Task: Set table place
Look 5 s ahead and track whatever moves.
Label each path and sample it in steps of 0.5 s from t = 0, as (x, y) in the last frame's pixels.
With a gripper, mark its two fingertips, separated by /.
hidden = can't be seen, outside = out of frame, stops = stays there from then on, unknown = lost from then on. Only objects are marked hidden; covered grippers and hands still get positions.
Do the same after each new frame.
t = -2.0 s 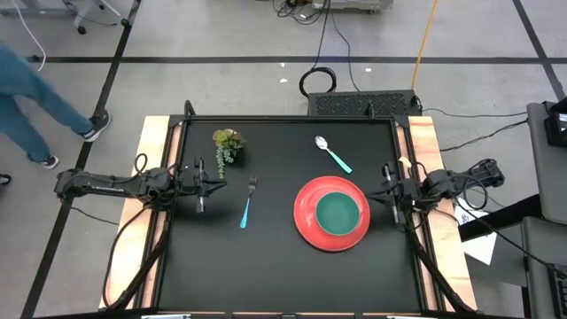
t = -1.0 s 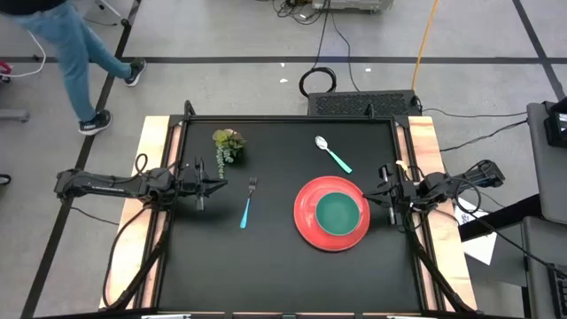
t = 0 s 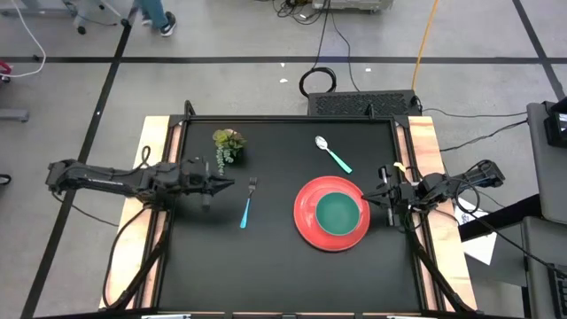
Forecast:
left gripper: (235, 183)/(235, 180) (247, 188)/(247, 184) (252, 191)/(253, 188) (247, 193)/(249, 190) (241, 195)/(245, 192) (226, 206)/(252, 192) (229, 211)/(257, 198) (231, 209)/(258, 199) (233, 209)/(259, 200) (237, 213)/(254, 200) (241, 216)/(254, 204)

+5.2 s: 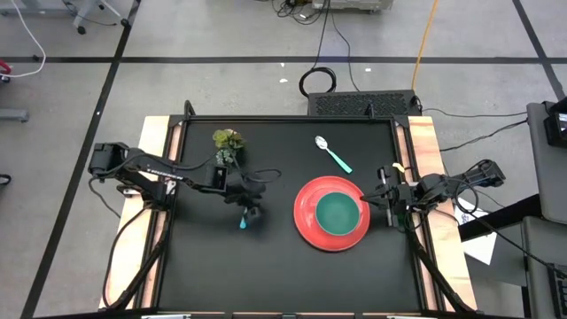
left gripper: (243, 217)/(257, 206) (243, 203)/(260, 206) (244, 201)/(258, 205) (252, 206)/(268, 207) (253, 207)/(269, 210) (252, 208)/(269, 212) (248, 208)/(266, 213) (244, 209)/(263, 215) (242, 208)/(260, 214) (243, 207)/(255, 211) (247, 208)/(252, 209)

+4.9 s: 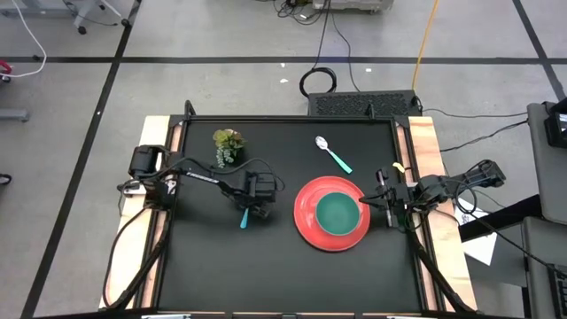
blue-handled fork: (249, 202) (253, 206) (252, 201) (260, 200) (269, 201) (276, 202) (290, 204) (299, 202) (305, 203) (309, 203) (306, 199)
left gripper: (246, 207)/(252, 209) (250, 208)/(255, 210) (248, 204)/(253, 206) (255, 202)/(260, 203) (264, 202)/(270, 204) (272, 203)/(278, 205) (287, 206)/(292, 207) (294, 205)/(299, 206) (301, 205)/(306, 206) (305, 205)/(311, 206) (302, 201)/(307, 203)

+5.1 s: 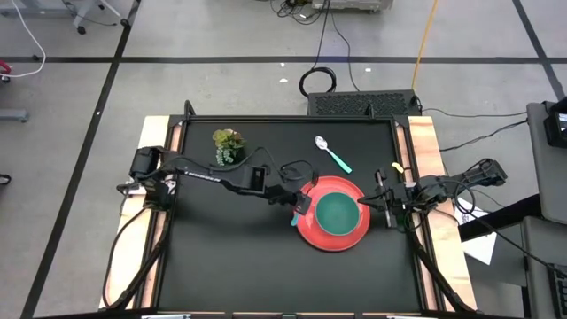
left gripper: (301, 200)/(307, 202) (306, 206)/(311, 207) (305, 200)/(311, 202) (304, 201)/(309, 203) (304, 201)/(309, 203) (306, 196)/(311, 198) (309, 192)/(314, 193) (310, 197)/(315, 199) (309, 202)/(314, 203) stops

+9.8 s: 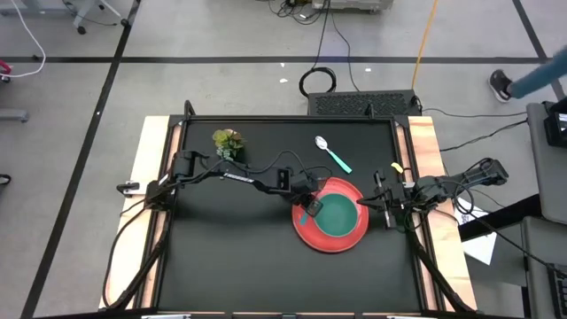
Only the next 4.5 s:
left gripper: (305, 202)/(315, 208) (304, 202)/(316, 209) (302, 201)/(314, 209) (296, 198)/(309, 205) (293, 195)/(305, 197) (290, 189)/(300, 184) (284, 172)/(285, 164) (268, 184)/(268, 181) (253, 177)/(252, 174) (227, 172)/(226, 170)

